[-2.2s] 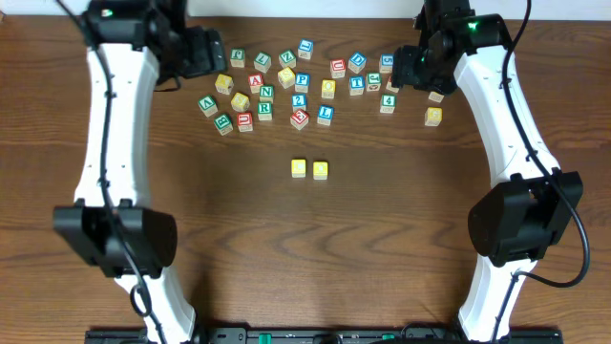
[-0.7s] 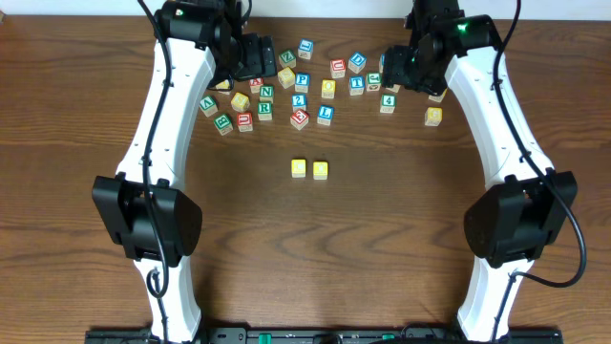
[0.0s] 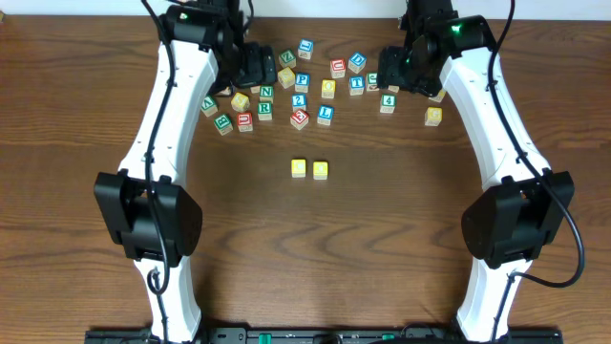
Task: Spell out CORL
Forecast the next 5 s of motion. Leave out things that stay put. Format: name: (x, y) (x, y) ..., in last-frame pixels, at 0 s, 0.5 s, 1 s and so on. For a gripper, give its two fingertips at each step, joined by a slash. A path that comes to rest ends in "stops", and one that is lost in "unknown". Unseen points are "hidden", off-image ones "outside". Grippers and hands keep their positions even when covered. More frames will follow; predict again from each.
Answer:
robot's left gripper: (235, 86)/(279, 75) (240, 91)/(283, 81) (240, 91)/(283, 81) (243, 88)/(283, 79) (257, 115)/(279, 111) (253, 116)/(276, 112) (259, 121)/(277, 118) (262, 123)/(273, 121) (318, 115)/(330, 114) (353, 170)/(364, 170) (349, 169)/(368, 168)
robot's right gripper: (379, 78)/(409, 83) (378, 82)/(409, 86) (375, 82)/(406, 86) (375, 84)/(407, 88) (374, 87)/(406, 91) (372, 88)/(404, 92) (370, 85)/(403, 89) (372, 84)/(405, 87) (420, 72)/(454, 81) (445, 79)/(478, 90) (444, 80)/(478, 91)

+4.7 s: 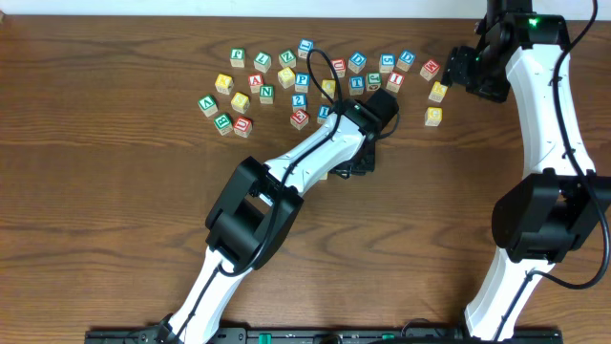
blue L block: (325, 116) (325, 116) (325, 116) (325, 116) (325, 116) (335, 124) (358, 139) (364, 144) (365, 146) stops
robot's left gripper: (353, 169)/(364, 169) (348, 169)/(368, 168) (244, 72)/(270, 64) (165, 88)/(190, 76) stops
robot's right gripper: (445, 80)/(478, 91) (444, 80)/(478, 92) (394, 60)/(426, 68) (315, 91)/(344, 99) (319, 109)/(339, 114) (328, 117)/(337, 118) (356, 131)/(365, 131) (359, 135)/(369, 135) (358, 143)/(376, 144) (356, 141)/(377, 141) (353, 141)/(370, 140)

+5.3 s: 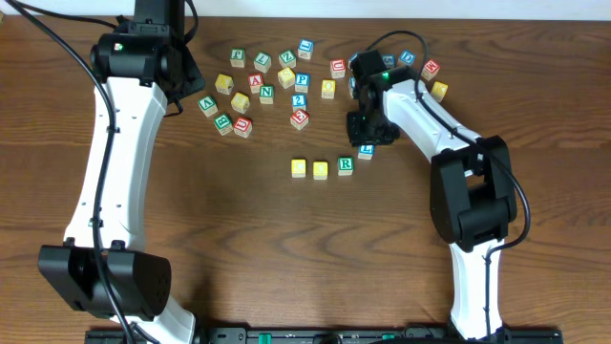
green R block: (346, 165) (346, 165) (346, 165) (346, 165) (346, 165) (346, 165) (347, 161) (350, 151) (353, 144) stops
robot's left gripper: (167, 92)/(192, 80) (167, 92)/(192, 80) (167, 92)/(192, 80) (164, 88)/(189, 76) (118, 94)/(142, 79) stops
robot's right gripper: (358, 144)/(373, 143) (365, 142)/(375, 142) (361, 140)/(378, 141) (359, 118)/(378, 119) (335, 160)/(352, 158) (335, 164)/(353, 162) (335, 166)/(352, 165) (339, 162)/(347, 162) (350, 145)/(358, 145) (347, 145)/(363, 146) (347, 138)/(362, 138)

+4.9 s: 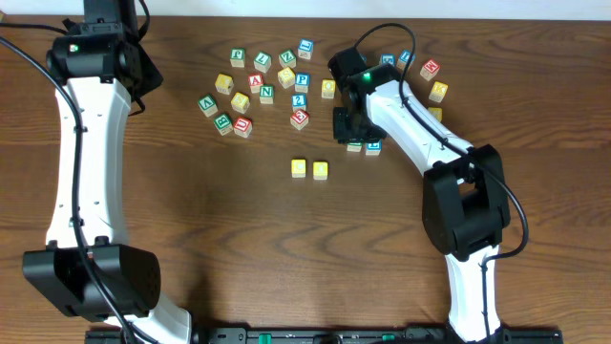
yellow O block: (321, 170) (321, 170) (321, 170) (321, 170) (320, 168) (326, 155) (337, 142) (340, 144) (342, 145) (342, 145) hidden
robot's left gripper: (119, 97)/(143, 82) (119, 97)/(143, 82) (119, 97)/(143, 82) (119, 98)/(144, 84) (119, 101)/(144, 86) (119, 101)/(144, 86) (119, 101)/(144, 86) (119, 101)/(144, 86) (119, 101)/(144, 86) (108, 105)/(132, 89) (105, 108)/(130, 92)
robot's right gripper: (346, 138)/(361, 138) (317, 152)/(334, 150) (311, 155)/(328, 153) (311, 165)/(329, 163) (313, 170)/(326, 168) (325, 142)/(334, 142) (333, 139)/(343, 139) (335, 142)/(349, 143) (331, 130)/(348, 131) (283, 142)/(304, 138) (284, 158)/(306, 153)

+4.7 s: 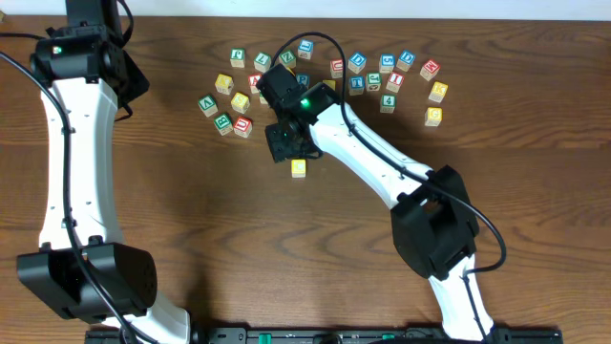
yellow C block: (299, 168) (299, 168) (299, 168) (301, 169) (302, 161) (319, 153) (326, 150) stops
robot's right gripper: (278, 152)/(299, 147) (287, 163)/(308, 158) (290, 166)/(307, 163) (293, 166)/(304, 164) (298, 155)/(306, 154) (321, 145)/(330, 145) (320, 146)/(333, 146) (318, 143)/(334, 143) (347, 112)/(358, 112) (345, 125)/(356, 125) (346, 133)/(357, 132)

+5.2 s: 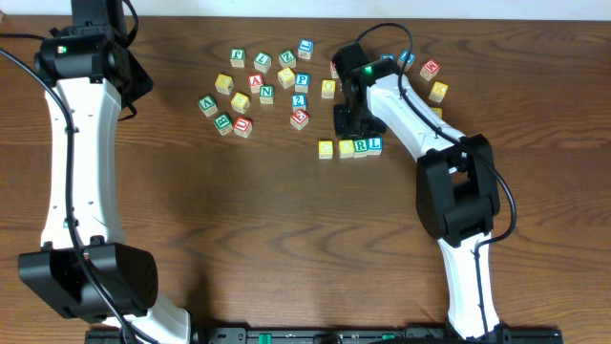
green R block: (360, 148) (359, 150) (359, 150) (359, 150) (359, 150) (359, 151) (356, 151) (350, 152) (345, 152) stops
blue L block: (374, 146) (374, 146) (375, 148) (375, 151) (375, 153) (374, 156) (370, 155) (364, 153) (358, 150) stops
yellow O block: (346, 149) (345, 150) (345, 150) (345, 150) (345, 150) (345, 150) (341, 150) (336, 151) (330, 152) stops
robot's right gripper: (347, 136)/(358, 136) (343, 136)/(355, 135) (381, 131)/(393, 132) (380, 140)/(393, 139) (387, 151)/(403, 151) (390, 164)/(405, 164) (383, 157)/(398, 158) (373, 156)/(388, 155) (364, 125)/(380, 123) (311, 126)/(326, 126) (312, 130)/(326, 131)

